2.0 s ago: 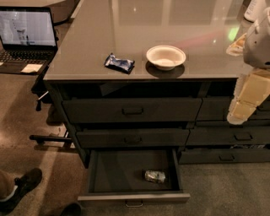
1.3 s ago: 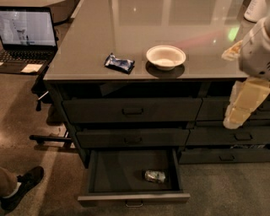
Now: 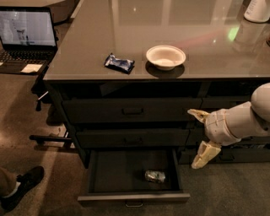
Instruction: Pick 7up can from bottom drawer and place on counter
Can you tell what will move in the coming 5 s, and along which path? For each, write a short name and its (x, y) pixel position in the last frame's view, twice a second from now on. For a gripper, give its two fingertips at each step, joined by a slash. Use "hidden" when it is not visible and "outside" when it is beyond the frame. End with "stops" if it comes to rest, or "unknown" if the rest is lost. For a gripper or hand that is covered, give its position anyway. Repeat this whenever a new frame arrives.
robot gripper with yellow fingers: (189, 111)/(194, 167) (182, 115)/(188, 168) (170, 128)/(175, 174) (163, 142)/(165, 182) (157, 151)/(159, 189) (159, 151)/(159, 188) (161, 152)/(159, 186) (164, 153)/(161, 185) (166, 154)/(162, 184) (161, 157)/(157, 185) (158, 162)/(155, 182)

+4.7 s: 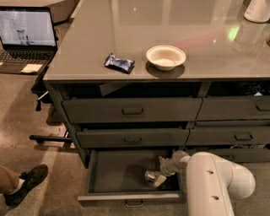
silver and green 7up can: (155, 176) (154, 174) (156, 173) (159, 172) (162, 170) (164, 167) (164, 160) (167, 144) (170, 134) (171, 128) (165, 102)
robot gripper with yellow fingers: (160, 157)/(155, 186) (157, 165)/(155, 181) (159, 166)/(157, 179) (162, 165)/(160, 179) (166, 164)/(163, 178) (167, 159)/(166, 175) (168, 150)/(167, 168) (171, 134)/(170, 154) (175, 123)/(173, 143) (177, 117)/(175, 138) (171, 91)/(169, 114)

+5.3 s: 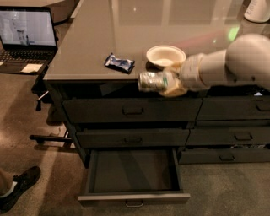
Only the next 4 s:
silver and green 7up can: (157, 81) (136, 65) (129, 59) (126, 55) (119, 48) (113, 41) (113, 38) (115, 37) (117, 37)
robot gripper with yellow fingers: (165, 69)/(162, 94) (146, 53)/(142, 78) (139, 47)/(134, 73) (137, 45)/(131, 69) (130, 40)/(124, 61) (123, 35)/(118, 53) (122, 32)/(116, 49) (124, 32)/(119, 49) (126, 32)/(121, 48)

